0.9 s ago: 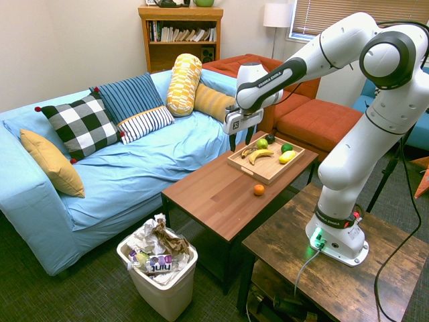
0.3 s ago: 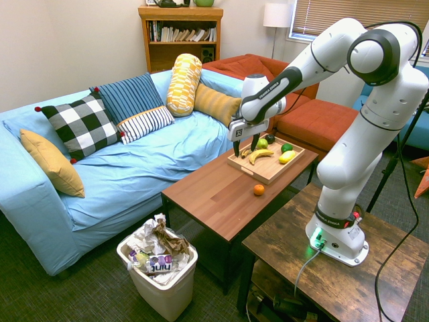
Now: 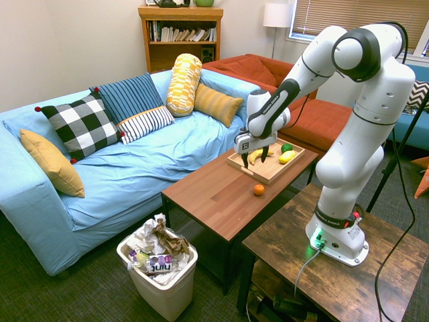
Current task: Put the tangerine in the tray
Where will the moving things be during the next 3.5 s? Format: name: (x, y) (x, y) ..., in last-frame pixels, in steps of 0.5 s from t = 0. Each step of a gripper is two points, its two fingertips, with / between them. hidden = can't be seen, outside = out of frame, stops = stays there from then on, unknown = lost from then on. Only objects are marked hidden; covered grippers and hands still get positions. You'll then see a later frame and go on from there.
orange tangerine: (259, 190) (259, 190) (259, 190) (258, 190) (261, 180) (266, 161) (267, 164) (265, 167)
robot gripper: (246, 168)/(262, 162) (248, 181)/(264, 175) (250, 194)/(266, 187) (252, 194)/(265, 189) (256, 183)/(266, 179) (261, 164)/(270, 161) (263, 165)/(271, 163) (260, 169)/(270, 166)

